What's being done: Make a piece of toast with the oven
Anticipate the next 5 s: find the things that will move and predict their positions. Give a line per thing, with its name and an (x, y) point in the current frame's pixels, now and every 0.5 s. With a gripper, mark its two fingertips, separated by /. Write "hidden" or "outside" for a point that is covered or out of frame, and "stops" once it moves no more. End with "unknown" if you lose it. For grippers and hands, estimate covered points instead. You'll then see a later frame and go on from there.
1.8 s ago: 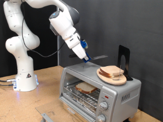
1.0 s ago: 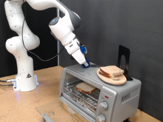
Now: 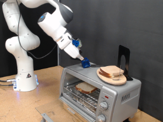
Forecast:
gripper: (82, 59)/(81, 53) (67, 59)/(66, 53) (50, 64)/(51, 57) (51, 66)/(54, 54) (49, 66)/(52, 52) (39, 66)/(42, 50) (29, 73)/(32, 57) (27, 79)/(31, 63) (22, 97)/(28, 81) (27, 112)/(34, 97) (36, 113)/(42, 99)

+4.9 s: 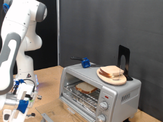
glass oven door with grey handle: (63, 114) (63, 113) (64, 110) (68, 102) (75, 94) (79, 92) stops
gripper: (35, 114)/(41, 99) (40, 112)/(46, 98) (44, 102)/(47, 87) (50, 88)/(51, 73) (61, 80)/(63, 65) (65, 77)/(67, 63) (60, 76)/(62, 62) (57, 78)/(60, 62) (59, 84)/(62, 67) (59, 89)/(63, 71) (62, 88)/(64, 70)

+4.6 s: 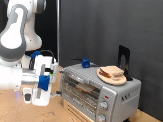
gripper: (60, 91)/(63, 73) (62, 86)/(63, 68) (65, 102)/(68, 83) (70, 113)/(73, 94) outside/(79, 104) outside/(86, 113) outside/(92, 115) outside/(98, 111) outside/(100, 109) outside/(100, 109) (100, 119)/(100, 117)

